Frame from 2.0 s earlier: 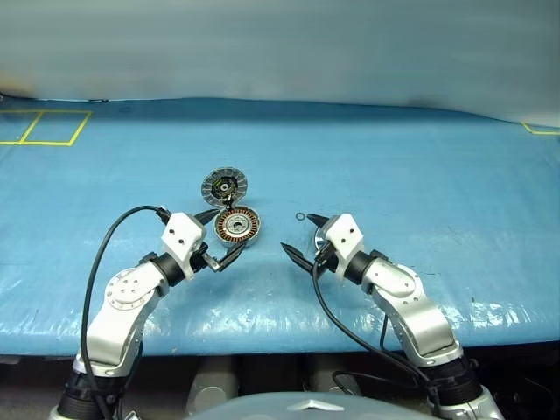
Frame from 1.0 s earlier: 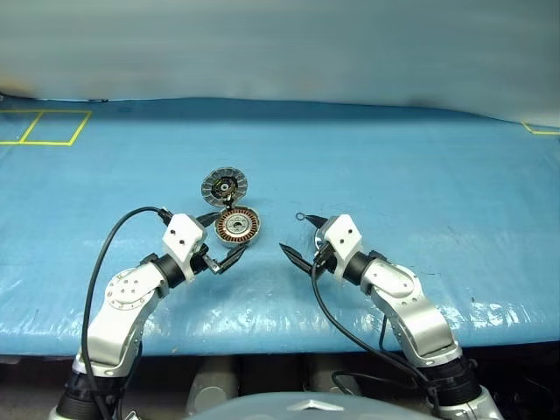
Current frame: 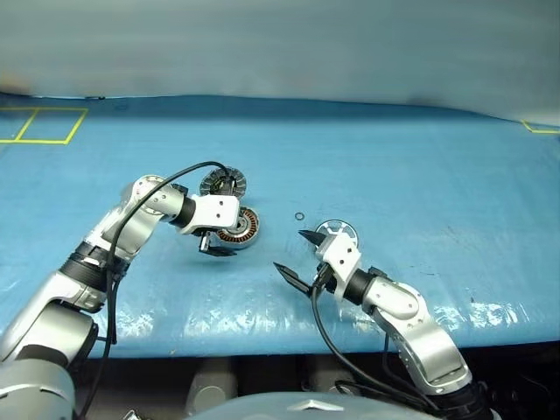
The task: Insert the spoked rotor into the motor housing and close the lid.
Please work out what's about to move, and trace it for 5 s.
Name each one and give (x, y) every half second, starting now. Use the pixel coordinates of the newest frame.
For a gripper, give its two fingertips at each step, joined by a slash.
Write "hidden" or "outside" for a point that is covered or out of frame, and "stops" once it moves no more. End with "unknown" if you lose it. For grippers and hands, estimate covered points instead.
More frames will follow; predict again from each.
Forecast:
motor housing with copper coils: (237, 226) (237, 226) (237, 226) (236, 227) (235, 228) (255, 256) (259, 261) (264, 268) stops
round finned motor lid: (225, 187) (225, 187) (225, 187) (223, 188) (220, 188) (245, 212) (251, 215) (257, 222) stops
left gripper: (235, 213)/(237, 254) (240, 220)/(240, 259) (229, 216)/(228, 255) (234, 214)/(229, 254) (240, 210)/(229, 249) (250, 238)/(235, 273) (254, 242)/(240, 277) (257, 248)/(242, 283) (259, 237)/(245, 280) (254, 228)/(252, 269) (237, 227)/(252, 262)
right gripper: (298, 231)/(273, 262) (305, 234)/(278, 262) (304, 234)/(277, 262) (305, 235)/(277, 261) (306, 236)/(277, 261) (305, 245)/(278, 271) (303, 250)/(277, 277) (321, 256)/(297, 283) (316, 257)/(291, 285) (316, 230)/(291, 258) (309, 196)/(287, 220)

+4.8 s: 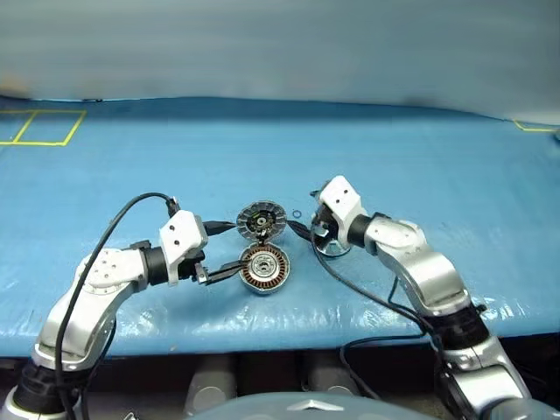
small dark ring washer: (299, 215) (299, 215) (299, 215) (299, 215) (296, 215) (296, 211) (302, 225) (290, 254) (268, 266) (263, 266) (263, 265)
left gripper: (237, 225)/(250, 261) (237, 230)/(254, 263) (243, 228)/(259, 262) (247, 225)/(263, 260) (248, 223)/(264, 259) (250, 227)/(265, 263) (253, 235)/(266, 272) (248, 248)/(260, 286) (240, 259)/(254, 294) stops
right gripper: (310, 193)/(286, 220) (308, 200)/(288, 220) (306, 205)/(286, 223) (305, 208)/(285, 224) (300, 210)/(288, 220) (297, 210)/(292, 215) (303, 224)/(298, 230) (290, 249)/(287, 260) (268, 259)/(266, 273) (263, 259)/(260, 273) (263, 258)/(260, 272)

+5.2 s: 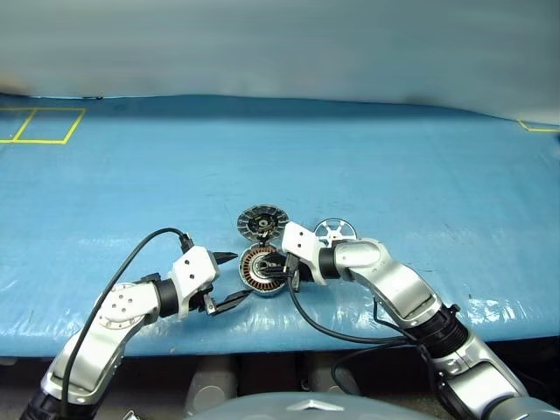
left gripper: (239, 255)/(253, 291) (239, 254)/(254, 289) (239, 254)/(254, 289) (239, 254)/(254, 289) (239, 253)/(254, 288) (240, 253)/(254, 288) (241, 251)/(255, 287) (243, 249)/(257, 285) (244, 248)/(258, 284) (246, 246)/(260, 283) (247, 244)/(262, 281)
right gripper: (263, 258)/(261, 272) (267, 259)/(264, 273) (264, 259)/(262, 272) (264, 257)/(262, 270) (262, 254)/(258, 272) (259, 251)/(254, 274) (258, 255)/(253, 273) (260, 260)/(257, 270) (263, 263)/(261, 267) (281, 250)/(277, 260) (300, 237)/(293, 253)

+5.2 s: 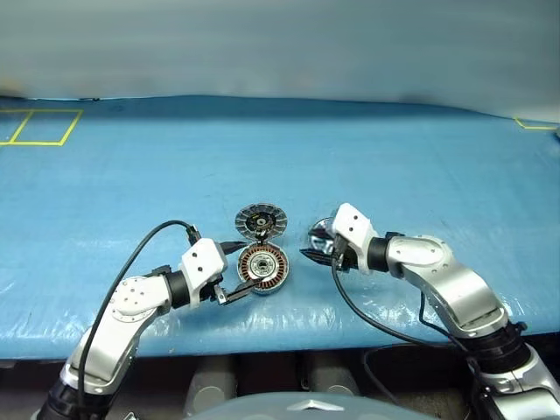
silver spoked rotor: (335, 238) (335, 238) (335, 238) (338, 236) (340, 235) (341, 234) (344, 234) (347, 234) (333, 241) (319, 248) (284, 255)
left gripper: (248, 243)/(263, 280) (260, 244)/(275, 281) (265, 245)/(278, 284) (266, 246)/(278, 285) (266, 246)/(277, 285) (265, 246)/(277, 285) (265, 246)/(277, 285) (265, 247)/(277, 285) (262, 243)/(274, 280) (258, 239)/(272, 276) (229, 251)/(251, 280)
right gripper: (307, 232)/(299, 250) (331, 227)/(324, 251) (334, 228)/(329, 250) (336, 228)/(333, 249) (339, 227)/(336, 247) (344, 226)/(341, 245) (349, 224)/(346, 242) (343, 227)/(341, 246) (332, 232)/(330, 253) (321, 237)/(318, 260) (288, 246)/(286, 270)

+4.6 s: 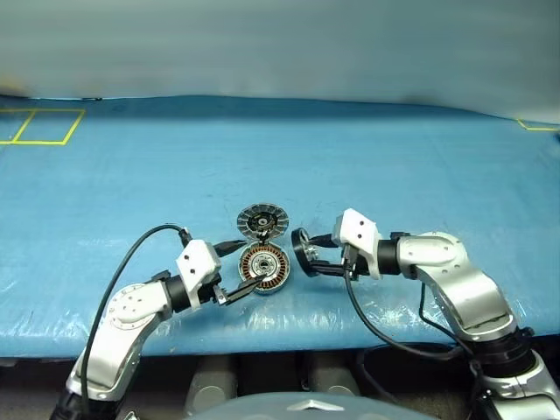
motor housing with copper coils: (264, 268) (264, 268) (264, 268) (270, 267) (277, 266) (276, 266) (270, 269) (266, 270) (266, 270) (265, 270) (269, 267)
round finned motor lid: (263, 221) (263, 221) (263, 221) (272, 221) (280, 221) (279, 221) (266, 223) (261, 223) stops
silver spoked rotor: (305, 252) (279, 256) (273, 258) (276, 259) (279, 259) (277, 261) (270, 264) (267, 266) (266, 267) (265, 267) (269, 264)
left gripper: (248, 241)/(266, 276) (224, 253)/(248, 281) (223, 254)/(252, 274) (220, 262)/(248, 282) (217, 271)/(244, 291) (219, 272)/(245, 294) (221, 273)/(247, 294) (223, 269)/(249, 292) stops
right gripper: (307, 241)/(305, 264) (283, 247)/(281, 271) (277, 249)/(275, 273) (279, 249)/(277, 273) (282, 249)/(280, 274) (281, 246)/(278, 274) (274, 238)/(271, 276) (262, 244)/(260, 262) (257, 254)/(256, 258) (255, 261)/(254, 265) (260, 262)/(259, 267)

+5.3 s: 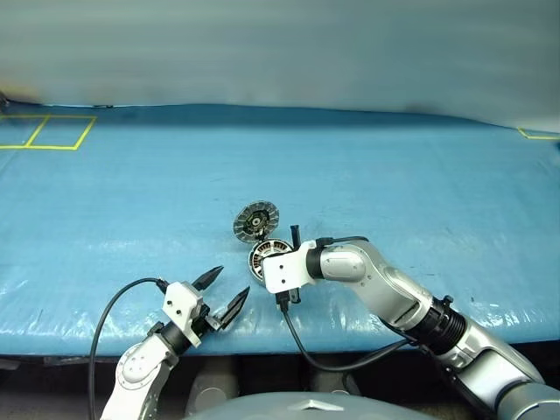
motor housing with copper coils: (273, 263) (269, 263) (262, 263) (254, 262) stops
round finned motor lid: (255, 221) (252, 222) (247, 221) (241, 220) (242, 219) stops
silver spoked rotor: (273, 261) (269, 261) (262, 260) (254, 260) stops
left gripper: (224, 266)/(249, 286) (231, 263)/(257, 286) (235, 260)/(261, 283) (232, 257)/(258, 280) (217, 253)/(244, 274) (213, 251)/(240, 271) (216, 251)/(243, 270) (212, 251)/(240, 269) (206, 249)/(234, 268) (207, 249)/(235, 269) (211, 249)/(238, 268)
right gripper: (268, 262)/(267, 266) (254, 249)/(253, 252) (255, 244)/(253, 247) (254, 244)/(252, 247) (250, 250)/(249, 254) (250, 252)/(248, 256) (254, 250)/(253, 254) (260, 257)/(260, 261) (269, 261)/(268, 265) (259, 263)/(258, 267) (250, 268)/(249, 271)

